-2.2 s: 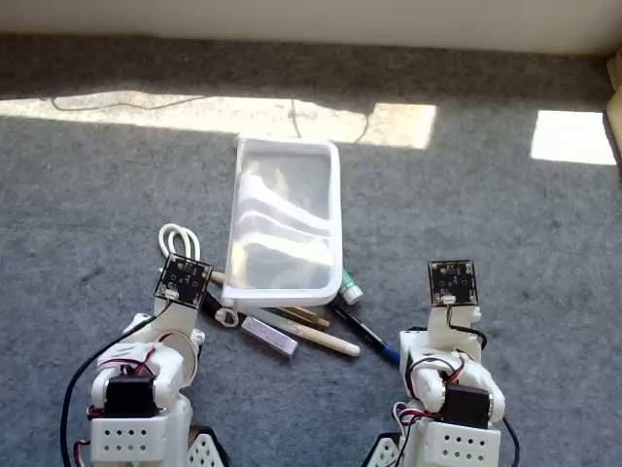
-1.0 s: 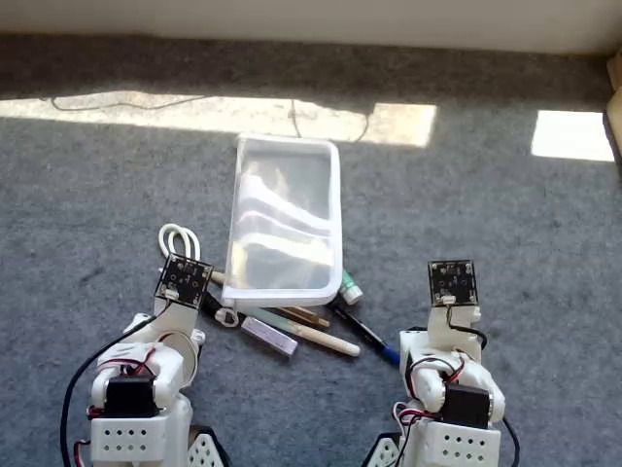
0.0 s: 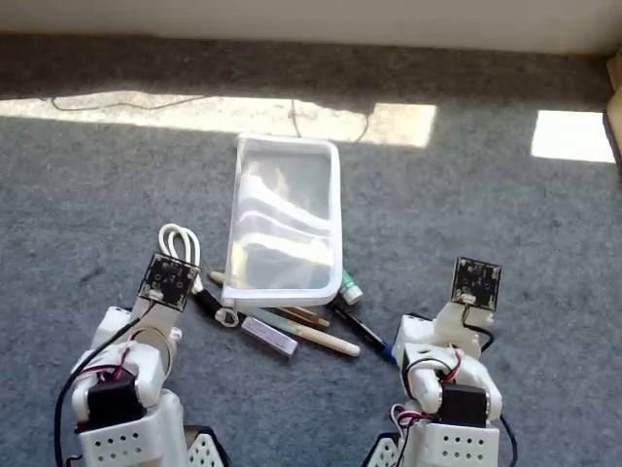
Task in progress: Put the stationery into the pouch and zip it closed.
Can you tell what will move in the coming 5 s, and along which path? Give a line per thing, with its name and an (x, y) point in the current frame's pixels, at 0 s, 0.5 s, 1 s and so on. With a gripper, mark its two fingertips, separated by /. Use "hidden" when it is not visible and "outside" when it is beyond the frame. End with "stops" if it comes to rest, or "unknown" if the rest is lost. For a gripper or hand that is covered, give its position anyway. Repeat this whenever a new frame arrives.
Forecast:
translucent white zipper pouch: (285, 222) (285, 222) (285, 222) (285, 222) (285, 222) (285, 222) (285, 222) (285, 222) (286, 222) (294, 223) (299, 224)
white looped cable zipper pull: (190, 272) (190, 272) (190, 272) (190, 272) (190, 272) (190, 272) (179, 286) (193, 302) (220, 302) (263, 308) hidden
purple rectangular eraser: (269, 337) (269, 337) (269, 337) (269, 337) (269, 337) (269, 337) (269, 337) (270, 337) (271, 337) (280, 341) (291, 346)
left gripper: (149, 324)/(156, 326) (130, 312)/(149, 313) (121, 288)/(173, 288) (122, 251)/(188, 253) (132, 225)/(186, 228) (147, 229)/(202, 235) (155, 248)/(173, 251) (177, 264)/(187, 266) (217, 274)/(226, 278) (277, 292)/(285, 299) (304, 301)/(330, 327)

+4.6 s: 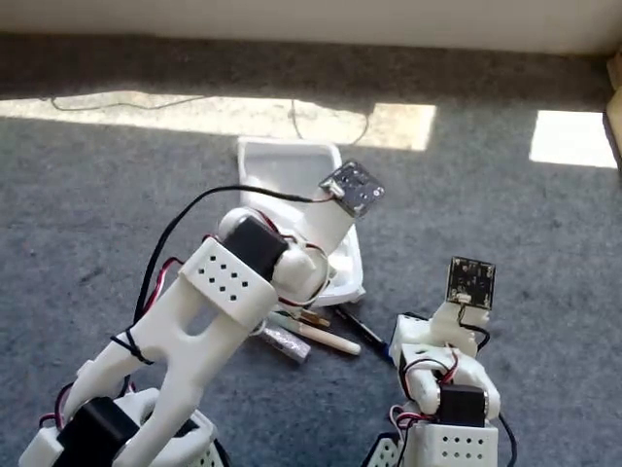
white looped cable zipper pull: (272, 309) hidden hidden (294, 314) (294, 314) (294, 314) (294, 314) (294, 314) (290, 312) (289, 310) (285, 310)
left gripper: (290, 297)/(297, 304) (307, 302)/(338, 333) (299, 284)/(369, 333) (183, 270)/(264, 286) (127, 288)/(173, 290) (119, 311)/(132, 310) (116, 318)/(126, 316) stops
right gripper: (405, 322)/(413, 323) (417, 311)/(425, 313) (417, 311)/(425, 313) (424, 311)/(432, 313) (430, 307)/(437, 309) (422, 284)/(428, 284) (373, 276)/(379, 275) (322, 306)/(341, 291) (300, 314)/(329, 291) (302, 311)/(331, 291) (305, 309)/(318, 298)

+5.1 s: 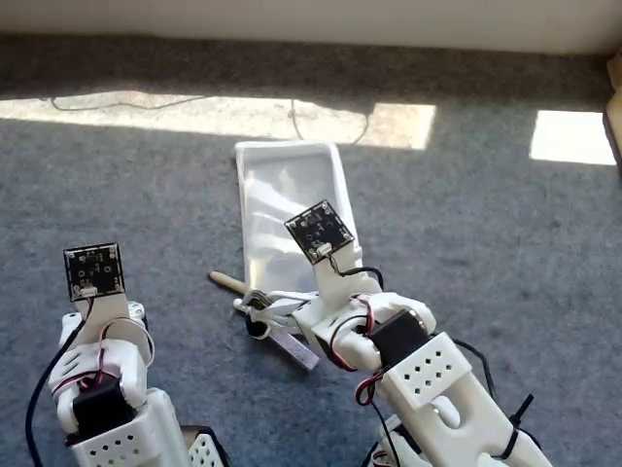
translucent white zipper pouch: (299, 224) (301, 218) (302, 213) (301, 212) (295, 223) (294, 227) (294, 224) (293, 224) (289, 227) (286, 231) (282, 230)
white looped cable zipper pull: (284, 310) (282, 282) (281, 254) (277, 230) (274, 234) (274, 239) (273, 242) (282, 248) (298, 254) (313, 260) (345, 261)
left gripper: (119, 319)/(129, 318) (120, 298)/(151, 291) (121, 277)/(174, 265) (124, 257)/(194, 240) (150, 249)/(220, 235) (172, 260)/(243, 261) (180, 263)/(249, 273) (186, 258)/(240, 266) (191, 257)/(224, 261) (196, 255)/(208, 255) (192, 254)/(200, 253)
right gripper: (305, 308)/(315, 300) (298, 278)/(308, 266) (291, 248)/(301, 233) (283, 220)/(293, 201) (280, 217)/(289, 198) (281, 221)/(290, 202) (282, 227)/(291, 208) (302, 236)/(312, 217) (334, 244)/(344, 227) (367, 253)/(376, 236) (409, 255)/(421, 241)

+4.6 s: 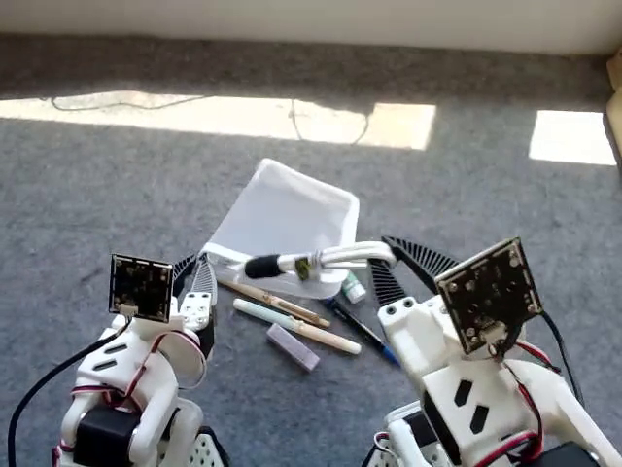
translucent white zipper pouch: (286, 232) (281, 230) (276, 228) (272, 227) (278, 229) (294, 241) (290, 243) (271, 247) (259, 247) (253, 248) (236, 240)
white looped cable zipper pull: (316, 262) (352, 261) (389, 261) (419, 261) (418, 263) (379, 279) (373, 279) (370, 280) (348, 305) (313, 319) (303, 319)
left gripper: (197, 255)/(205, 254) (191, 254)/(198, 253) (184, 253)/(191, 251) (179, 252)/(186, 250) (174, 251)/(194, 249) (182, 259)/(224, 265) (187, 268)/(224, 275) (191, 259)/(206, 262) (185, 255)/(194, 260) (181, 255)/(190, 260) (160, 247)/(170, 250)
right gripper: (373, 255)/(383, 238) (418, 255)/(430, 241) (462, 256)/(478, 244) (500, 256)/(519, 246) (496, 255)/(516, 246) (439, 258)/(453, 243) (430, 259)/(443, 243) (434, 246)/(492, 231) (397, 281)/(454, 251) (332, 305)/(380, 270) (332, 324)/(380, 288)

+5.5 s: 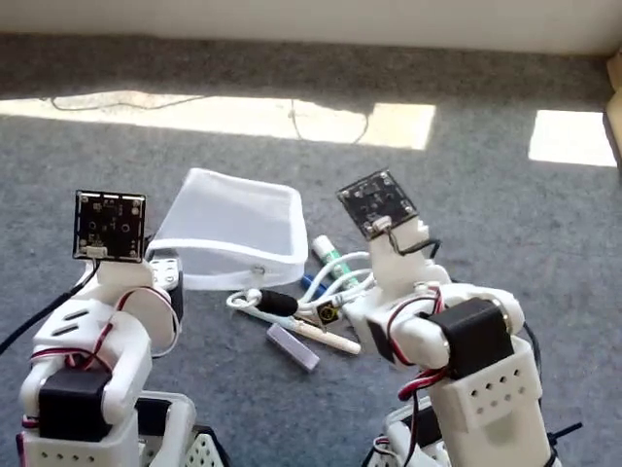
translucent white zipper pouch: (230, 233) (213, 231) (210, 231) (202, 218) (185, 213) (184, 215) (184, 219) (184, 219) (184, 219) (187, 216) (191, 211)
white looped cable zipper pull: (313, 295) (283, 310) (260, 307) (259, 275) (245, 264) (244, 266) (243, 269) (243, 269) (244, 268) (247, 265) (250, 261)
green and white glue stick: (339, 270) (339, 270) (339, 270) (339, 270) (337, 270) (330, 272) (332, 272) (340, 272) (351, 236) (340, 176) (298, 152)
left gripper: (151, 238)/(160, 242) (130, 239)/(140, 241) (130, 234)/(140, 236) (124, 212)/(134, 213) (109, 206)/(119, 207) (108, 209)/(118, 210) (107, 212)/(117, 213) (107, 212)/(117, 213) (108, 211)/(117, 212) (111, 208)/(121, 209) (114, 203)/(124, 204)
right gripper: (348, 307)/(394, 285) (371, 297)/(416, 281) (360, 281)/(405, 265) (340, 265)/(384, 247) (323, 268)/(362, 248) (314, 270)/(341, 254) (317, 270)/(338, 258) (323, 265)/(345, 255) (333, 222)/(358, 215) (321, 164)/(353, 158) (277, 140)/(310, 133)

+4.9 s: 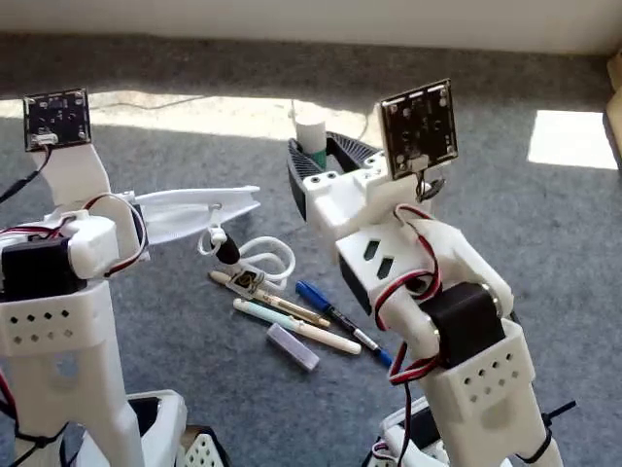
translucent white zipper pouch: (191, 211) (192, 210) (192, 210) (193, 209) (193, 208) (193, 208) (190, 209) (179, 208) (162, 206) (153, 205) (151, 205)
white looped cable zipper pull: (250, 262) (252, 260) (252, 260) hidden hidden hidden (250, 257) (240, 250) (224, 243) (216, 241) (214, 240)
green and white glue stick: (313, 152) (237, 152) (203, 168) (182, 189) (183, 178) (182, 189) (175, 216) (165, 216) (147, 217) (137, 218) (134, 219)
left gripper: (114, 203)/(123, 204) (116, 202)/(125, 203) (116, 202)/(125, 203) (116, 202)/(125, 203) (116, 202)/(125, 203) (116, 202)/(125, 203) (113, 203)/(123, 203) (103, 204)/(112, 204) (85, 206)/(95, 206) (76, 208)/(86, 207) (74, 208)/(84, 207)
right gripper: (293, 141)/(326, 134) (214, 135)/(250, 125) (182, 161)/(218, 147) (160, 186)/(197, 167) (161, 174)/(197, 159) (167, 180)/(202, 161) (195, 191)/(233, 162) (253, 229)/(292, 203) (291, 267)/(325, 246) (281, 318)/(310, 295) (272, 350)/(300, 324)

